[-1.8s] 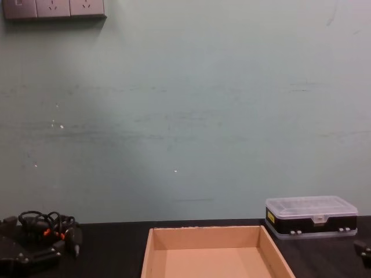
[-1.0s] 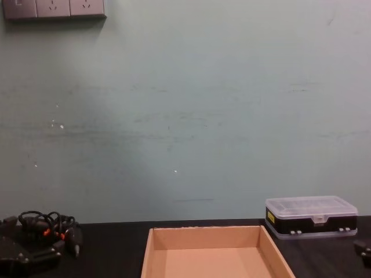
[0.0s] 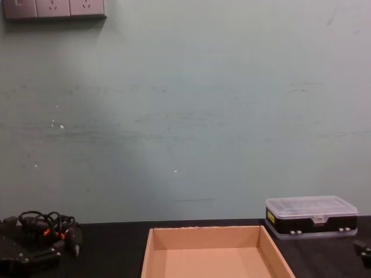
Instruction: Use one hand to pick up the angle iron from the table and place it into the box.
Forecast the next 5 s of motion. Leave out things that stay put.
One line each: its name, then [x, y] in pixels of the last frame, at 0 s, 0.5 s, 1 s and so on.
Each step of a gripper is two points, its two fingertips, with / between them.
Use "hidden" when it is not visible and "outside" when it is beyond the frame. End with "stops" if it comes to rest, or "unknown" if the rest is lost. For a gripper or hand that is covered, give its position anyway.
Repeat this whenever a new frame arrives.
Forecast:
robot's right gripper: [359, 248]/outside [359, 248]/outside [359, 248]/outside [360, 247]/outside outside outside outside outside outside outside outside

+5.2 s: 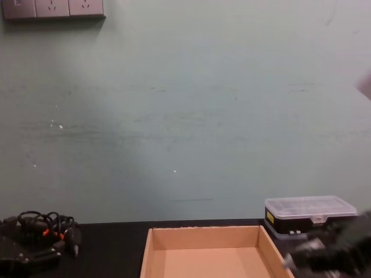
silver metal angle bracket: [314, 261] [268, 231] [250, 249] [248, 258] [249, 272] stops
robot's right gripper: [298, 259]/[312, 242] [251, 227]/[264, 215] [230, 245]/[244, 233] [232, 257]/[245, 245] [227, 260]/[249, 241] [223, 255]/[252, 229] [250, 273]/[279, 241] outside outside outside outside

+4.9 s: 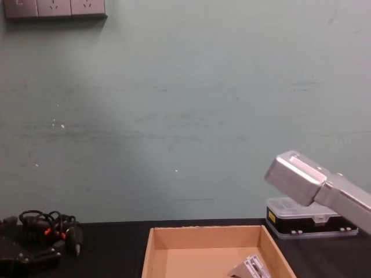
silver metal angle bracket: hidden hidden hidden hidden hidden [248, 269] [237, 259] [223, 257] [214, 263] [211, 266] [209, 268]
robot's right gripper: outside outside outside outside outside outside [212, 252]/[226, 238] [196, 255]/[210, 243] [193, 259]/[208, 247] [188, 264]/[213, 243] [186, 266]/[216, 241]

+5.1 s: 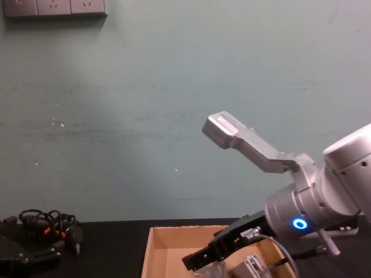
robot's right gripper: [187, 264]/[216, 239] [198, 273]/[228, 241] outside/[221, 265] outside outside outside outside outside outside outside outside

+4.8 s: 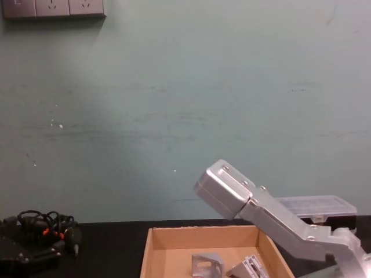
silver metal angle bracket: hidden [162, 277] [178, 237] [180, 237] [171, 256] [168, 266] [173, 273] [174, 277] stops
robot's right gripper: outside outside [179, 231]/[195, 214] [181, 239]/[196, 223] [167, 261]/[182, 244] [167, 273]/[182, 255] outside/[186, 250] outside/[188, 246] [166, 255]/[195, 222] [197, 241]/[233, 209] [218, 236]/[258, 202]

